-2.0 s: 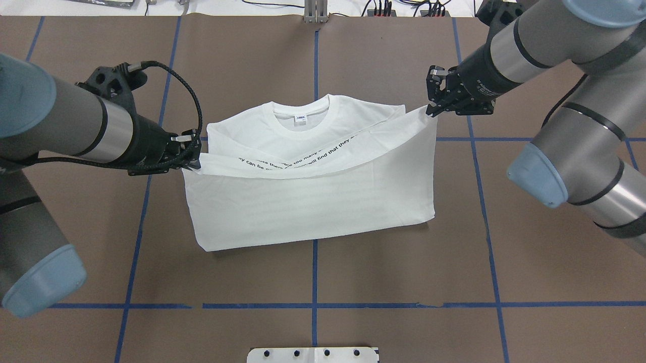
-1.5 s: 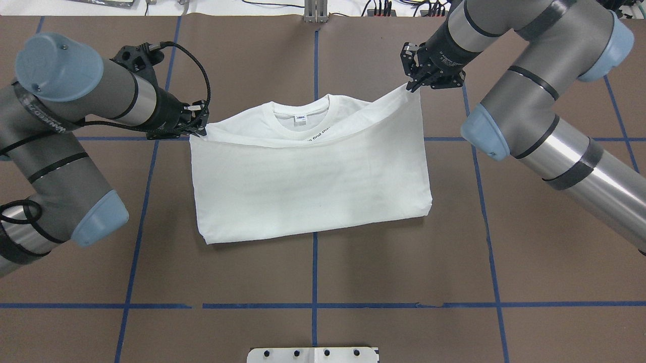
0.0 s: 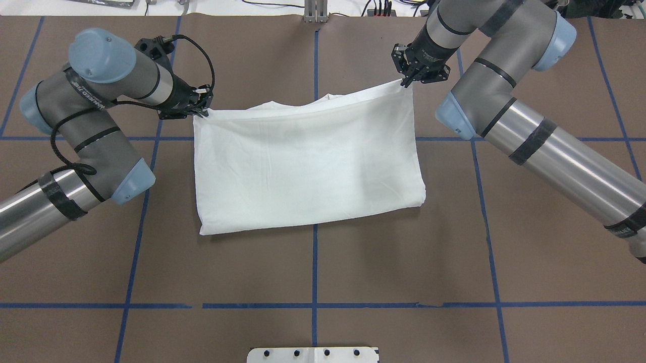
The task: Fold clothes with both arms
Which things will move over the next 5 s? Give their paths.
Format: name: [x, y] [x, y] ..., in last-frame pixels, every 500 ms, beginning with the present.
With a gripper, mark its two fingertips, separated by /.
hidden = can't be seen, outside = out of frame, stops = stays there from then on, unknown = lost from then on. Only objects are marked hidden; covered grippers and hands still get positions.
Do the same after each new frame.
white T-shirt: [310, 161] [304, 155] [304, 155] [306, 159] [306, 159] [306, 159] [306, 159] [306, 159] [306, 159] [321, 164] [368, 186]
robot's left gripper: [205, 113]/[206, 113] [200, 107]/[201, 107] [205, 103]/[206, 102] [198, 101]/[209, 96] [176, 94]/[208, 80] [175, 92]/[208, 77] stops
robot's right gripper: [403, 83]/[404, 84] [403, 82]/[404, 83] [395, 77]/[396, 77] [390, 75]/[403, 80] [385, 80]/[419, 94] [400, 139]/[434, 150] [403, 175]/[437, 184] [398, 188]/[426, 195] [400, 194]/[415, 197] [424, 186]/[425, 187] [478, 221]/[479, 221]

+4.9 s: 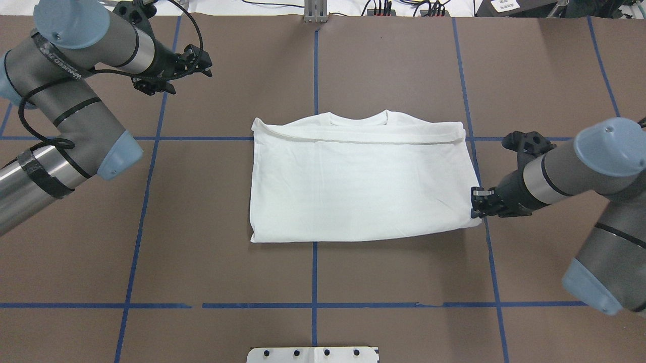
white T-shirt: [362, 178] [395, 226] [424, 270] [424, 270] [424, 270] [424, 270] [424, 270] [424, 270] [424, 270] [416, 265] [385, 243]
robot's left gripper: [176, 90]/[209, 74] [176, 88]/[209, 73] [176, 87]/[210, 71] [184, 91]/[218, 76] [240, 161]/[273, 142] [276, 229]/[308, 206] [282, 263]/[314, 241] [282, 261]/[310, 240] [291, 256]/[307, 244] [298, 250]/[300, 249] [283, 211]/[285, 210]
robot's right gripper: [469, 211]/[470, 211] [497, 299]/[499, 299] outside [445, 354]/[476, 349] [443, 220]/[480, 226] [458, 180]/[494, 191] [457, 176]/[493, 187] [457, 175]/[493, 186] [458, 175]/[494, 186] [460, 173]/[497, 184] [462, 168]/[498, 180]

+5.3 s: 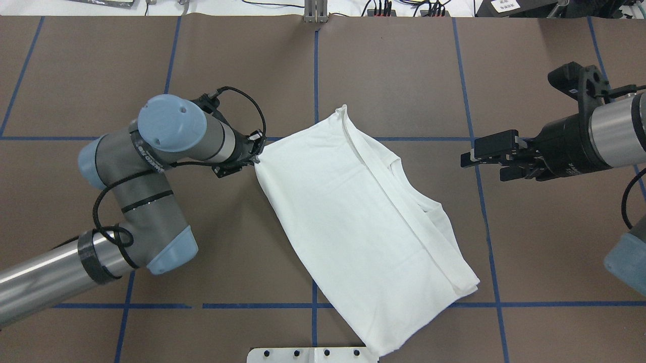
white T-shirt: [364, 229] [325, 184] [316, 166] [308, 151] stops
robot's left gripper: [258, 165]/[259, 164] [239, 99]/[240, 98] [249, 58]/[250, 57] [245, 46]/[259, 36] [219, 55]/[249, 38] [187, 85]/[221, 70] [193, 122]/[226, 107] [196, 129]/[229, 114] [197, 130]/[231, 115] [199, 132]/[233, 116] [203, 136]/[237, 121]
robot's right gripper: [462, 163]/[498, 175] [453, 156]/[489, 168] [452, 156]/[489, 168] [449, 154]/[485, 166] [420, 151]/[459, 160] [357, 185]/[399, 179] [331, 210]/[368, 197] [339, 222]/[374, 207] [342, 231]/[377, 216] [347, 234]/[381, 217] [352, 232]/[386, 216]

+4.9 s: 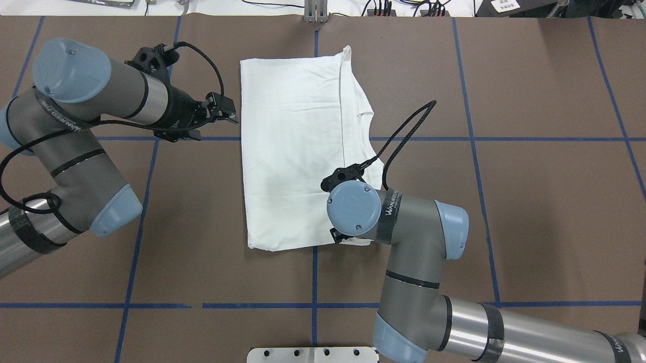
robot's left gripper: [202, 135]/[236, 120] [207, 139]/[241, 125] [213, 143]/[247, 128] [215, 143]/[249, 128] [215, 143]/[249, 128] [214, 144]/[248, 129] [214, 144]/[248, 129] [214, 144]/[248, 129] [214, 144]/[248, 129] [216, 145]/[250, 131] [223, 146]/[256, 132]
robot's right gripper: [351, 233]/[384, 216] [364, 223]/[399, 207] [413, 225]/[450, 209] [393, 200]/[431, 185] [346, 181]/[380, 166] [340, 192]/[372, 175] [344, 192]/[376, 176] [352, 189]/[383, 173] [358, 191]/[389, 174] [368, 183]/[399, 167] [415, 180]/[447, 162]

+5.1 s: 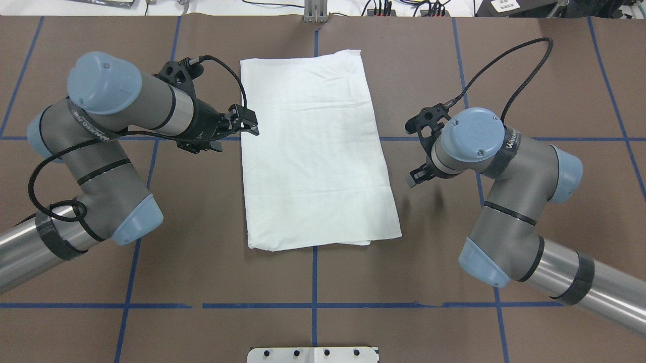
robot's left gripper: [223, 146]/[256, 132] [227, 150]/[261, 136] [242, 181]/[276, 167] [242, 219]/[276, 203] [238, 235]/[272, 220] [247, 247]/[277, 235] [246, 247]/[274, 236] [254, 243]/[269, 237] [265, 238]/[267, 237] stops
robot's right gripper: [416, 179]/[449, 161] [397, 168]/[431, 150] [380, 176]/[415, 162] [373, 178]/[411, 169] [372, 177]/[410, 170] [372, 178]/[411, 170] [372, 178]/[410, 170] [373, 179]/[412, 171] [372, 182]/[411, 176] [355, 213]/[394, 221] [355, 236]/[392, 252]

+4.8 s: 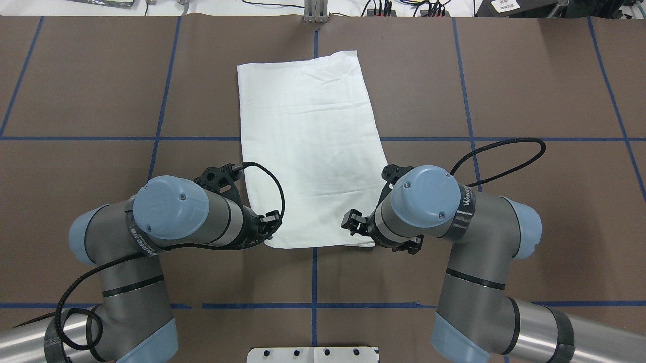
white T-shirt: [312, 153] [312, 153] [312, 153] [312, 153] [312, 153] [312, 153] [312, 153] [311, 153] [310, 152] [319, 188] [319, 227]
robot's left gripper: [267, 235]/[269, 234] [267, 232]/[268, 231] [266, 231]/[268, 231] [266, 232]/[268, 231] [266, 232]/[268, 231] [266, 229]/[267, 228] [266, 228]/[267, 227] [266, 227]/[268, 227] [271, 231]/[272, 230] [281, 275]/[283, 274] [265, 316]/[267, 315]
robot's right gripper: [354, 231]/[392, 244] [357, 235]/[393, 252] [360, 231]/[395, 248] [357, 228]/[392, 245] [358, 229]/[392, 246] [360, 233]/[386, 245] [364, 236]/[376, 242] [359, 235]/[361, 236] [362, 238]/[364, 239] [367, 281]/[369, 282] [364, 298]/[366, 299]

